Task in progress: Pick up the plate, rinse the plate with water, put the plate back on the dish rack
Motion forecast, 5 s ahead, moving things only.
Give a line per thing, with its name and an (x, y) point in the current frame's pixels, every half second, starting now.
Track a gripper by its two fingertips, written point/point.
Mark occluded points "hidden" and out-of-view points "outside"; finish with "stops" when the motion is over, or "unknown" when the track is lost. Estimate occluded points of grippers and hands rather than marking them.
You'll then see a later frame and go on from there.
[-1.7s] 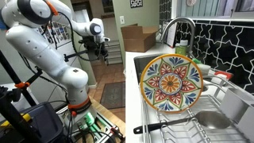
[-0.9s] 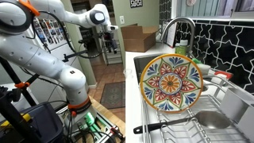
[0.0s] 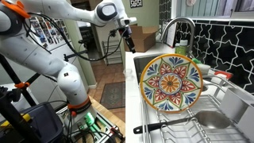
colorful floral plate with orange rim: (171, 84) (171, 84) (171, 84) (171, 84) (171, 84) (171, 84) (172, 84) (173, 83) (173, 78) (172, 73) (170, 68)
gripper: (135, 53)/(132, 51) (142, 54)/(141, 51) (148, 52)/(148, 48) (154, 50)/(154, 47) (160, 61)/(158, 60) (162, 69)/(160, 67) (163, 72)/(161, 71) (163, 71)/(162, 71) (163, 67)/(162, 67) (161, 60)/(161, 60) (160, 53)/(160, 54)

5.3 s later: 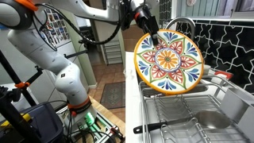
colorful floral plate with orange rim: (169, 62) (162, 52) (157, 52) (155, 53) (153, 54) (153, 54) (154, 53) (155, 53) (156, 54) stops
gripper: (158, 45)/(157, 46) (152, 39)/(151, 41) (147, 42)/(146, 43) (146, 43)/(146, 45) (145, 44)/(145, 45) (143, 48)/(143, 50) (145, 48)/(144, 50) (146, 50)/(145, 51) (147, 50)/(147, 52) (148, 51)/(148, 52) (149, 51)/(149, 52)

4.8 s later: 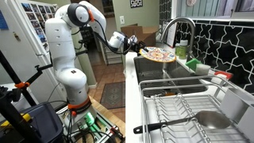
colorful floral plate with orange rim: (158, 54) (158, 55) (158, 55) (158, 55) (159, 56) (159, 56) (158, 58) (156, 60) (155, 62) (152, 61) (150, 60)
gripper: (149, 51)/(148, 52) (149, 51)/(149, 53) (149, 52)/(149, 53) (149, 52)/(149, 53) (150, 53)/(150, 54) (150, 53)/(150, 54) (149, 54)/(149, 56) (148, 55)/(148, 57) (148, 56)/(147, 58) (146, 55)/(145, 56) (143, 53)/(142, 54)

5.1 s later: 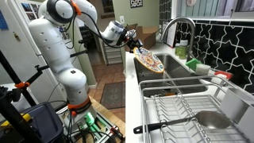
colorful floral plate with orange rim: (149, 60) (148, 58) (146, 56) (143, 54) (147, 52) (152, 54) (155, 55) (167, 57) (175, 64) (177, 67) (178, 69)
gripper: (142, 52)/(142, 54) (141, 48)/(140, 50) (141, 48)/(140, 50) (137, 44)/(137, 45) (139, 40)/(139, 41) (143, 41)/(143, 42) (145, 42)/(145, 43) (158, 44)/(157, 45) (167, 54)/(166, 53) (170, 57)/(170, 56) (171, 58)/(170, 57)

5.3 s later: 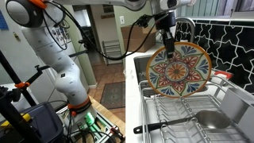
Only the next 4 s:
colorful floral plate with orange rim: (179, 70) (178, 72) (177, 75) (173, 77) (168, 78) stops
gripper: (171, 59)/(170, 59) (170, 63)/(170, 62) (170, 64)/(169, 64) (170, 66)/(168, 64) (172, 66)/(167, 61) (174, 58)/(169, 54) (175, 43)/(169, 42) (167, 23)/(165, 28) (154, 3)/(151, 11)

